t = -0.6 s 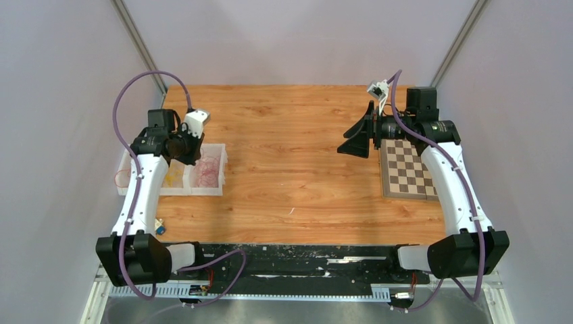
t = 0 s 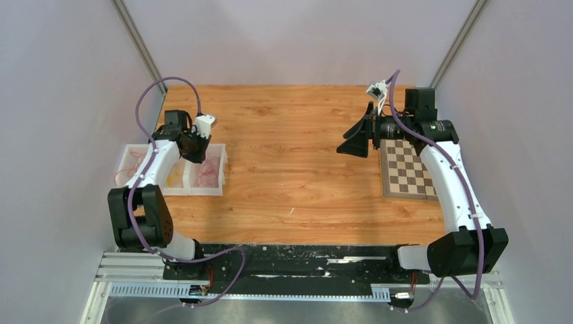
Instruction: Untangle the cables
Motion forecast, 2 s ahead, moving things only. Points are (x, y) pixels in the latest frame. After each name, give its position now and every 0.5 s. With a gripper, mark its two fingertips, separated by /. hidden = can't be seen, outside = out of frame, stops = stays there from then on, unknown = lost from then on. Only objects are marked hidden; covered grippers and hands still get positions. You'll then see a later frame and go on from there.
robot's left gripper: (204, 158)/(204, 158) (211, 168)/(211, 168) (198, 156)/(212, 161) (188, 130)/(211, 138) (206, 131)/(229, 135)
robot's right gripper: (337, 149)/(344, 136) (337, 149)/(344, 136) (336, 150)/(344, 138) (337, 151)/(346, 138) (342, 169)/(358, 159)

